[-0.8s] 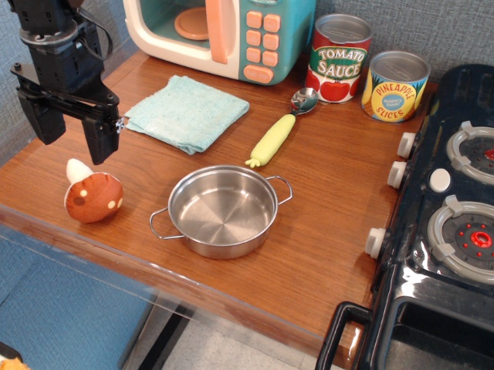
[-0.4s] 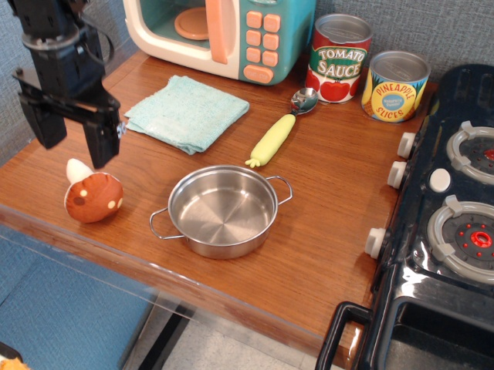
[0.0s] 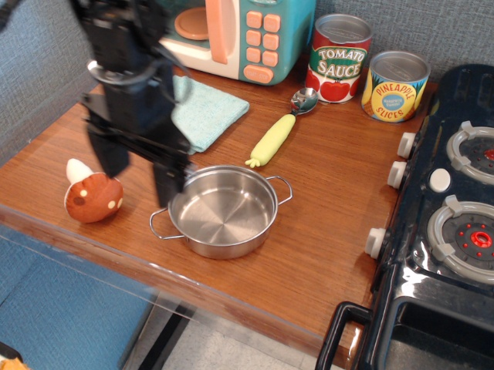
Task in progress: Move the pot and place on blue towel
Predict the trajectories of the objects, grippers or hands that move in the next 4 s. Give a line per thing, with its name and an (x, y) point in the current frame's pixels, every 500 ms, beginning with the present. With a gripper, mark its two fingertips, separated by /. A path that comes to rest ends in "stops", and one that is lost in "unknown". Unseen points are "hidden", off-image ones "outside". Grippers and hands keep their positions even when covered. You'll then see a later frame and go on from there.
silver two-handled pot: (222, 211) (222, 211) (222, 211) (220, 204) (207, 167) (195, 128) (191, 96) (177, 96) (178, 97)
black robot gripper: (114, 174)/(166, 204) (173, 207)/(225, 244) (213, 226)/(264, 263) (223, 228)/(257, 254) (227, 185)/(248, 200) (229, 142)/(240, 147) (222, 112)/(232, 115) (208, 109)/(218, 113) (190, 107)/(224, 119)

